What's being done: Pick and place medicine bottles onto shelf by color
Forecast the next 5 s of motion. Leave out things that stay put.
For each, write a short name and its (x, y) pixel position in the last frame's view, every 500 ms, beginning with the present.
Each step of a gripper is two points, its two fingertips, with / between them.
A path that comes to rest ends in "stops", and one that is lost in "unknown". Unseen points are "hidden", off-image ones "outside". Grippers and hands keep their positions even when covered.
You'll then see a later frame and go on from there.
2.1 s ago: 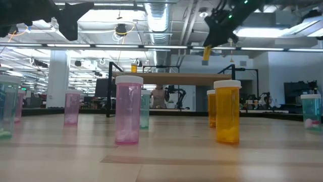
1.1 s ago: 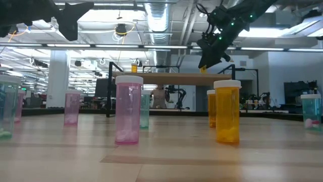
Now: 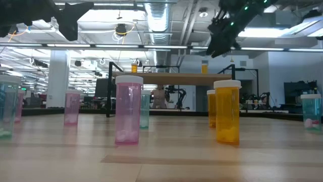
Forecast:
robot's left gripper: (92, 2)/outside (92, 1)/outside (92, 2)/outside (89, 43)/(79, 29) (91, 70)/(93, 58) (84, 82)/(84, 74) (95, 59)/(96, 47) (99, 29)/(97, 14) stops
robot's right gripper: (206, 54)/(212, 57) (213, 16)/(214, 24) (223, 5)/(217, 18) (223, 9)/(215, 22) (220, 0)/(212, 14) (217, 5)/(210, 18) (228, 27)/(219, 38) (224, 52)/(212, 60) (227, 82)/(212, 86) (222, 86)/(209, 89) (229, 111)/(214, 109)

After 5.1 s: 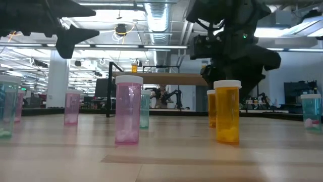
orange medicine bottle: (215, 109) (213, 109) (212, 106) (207, 86) (203, 43) (202, 28) (206, 40) (208, 55) (207, 64) (207, 66) (207, 66)
robot's left gripper: (99, 32)/(95, 15) (99, 33)/(95, 16) (99, 33)/(95, 16) (99, 33)/(95, 16) (99, 34)/(96, 18) (99, 38)/(96, 23) stops
robot's right gripper: (227, 112)/(213, 110) (224, 111)/(213, 109) (223, 110)/(214, 109) (215, 89)/(206, 90) (202, 33)/(199, 40) (203, 28)/(202, 34) (204, 40)/(205, 45) (206, 58)/(209, 61) (207, 67)/(210, 70) (206, 67)/(210, 70) (204, 57)/(208, 61)

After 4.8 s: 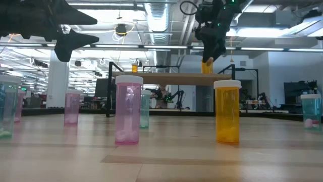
robot's left gripper: (99, 38)/(97, 23) (98, 35)/(94, 18) (94, 30)/(90, 17) (83, 46)/(78, 34) (72, 71)/(64, 62) (83, 68)/(77, 59) (88, 71)/(82, 62) (86, 76)/(79, 68) (86, 73)/(79, 66) (81, 75)/(74, 66) (78, 88)/(73, 83)
robot's right gripper: (204, 62)/(208, 66) (210, 44)/(214, 49) outside/(218, 3) outside outside outside outside outside stops

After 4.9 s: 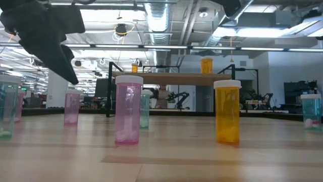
pink medicine bottle: (72, 107) (72, 107) (72, 107) (73, 107) (75, 104) (96, 84) (124, 50) (131, 54) (132, 65) stops
robot's left gripper: (78, 84)/(72, 78) (78, 99)/(72, 94) (77, 99)/(72, 95) (78, 98)/(75, 96) (78, 96)/(76, 94) (99, 79)/(97, 77) (126, 40)/(127, 39) (130, 48)/(131, 47) (130, 63)/(132, 63) (131, 63)/(134, 63) (129, 56)/(133, 55)
robot's right gripper: outside outside outside outside outside outside outside outside/(202, 4) stops

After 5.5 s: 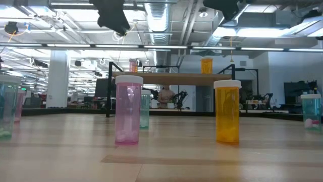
robot's left gripper: (124, 33)/(128, 28) (122, 16)/(121, 4) (114, 10)/outside (110, 11)/outside stops
robot's right gripper: outside/(203, 5) outside/(203, 3) outside outside/(188, 14) (185, 6)/(177, 24) (189, 5)/(179, 23) (175, 22)/(168, 38) (158, 35)/(154, 48) (142, 64)/(142, 73) (142, 77)/(144, 84) (141, 74)/(143, 82)

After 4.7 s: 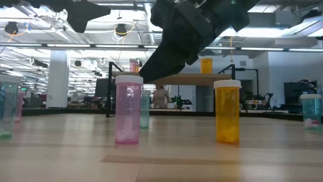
robot's right gripper: (141, 75)/(143, 82) (140, 74)/(142, 81) (139, 71)/(141, 80) (141, 74)/(143, 82) (147, 80)/(148, 86) (138, 68)/(141, 73) (141, 72)/(142, 78) (144, 71)/(144, 79) (144, 75)/(143, 83) (145, 79)/(145, 86) (143, 83)/(143, 89)

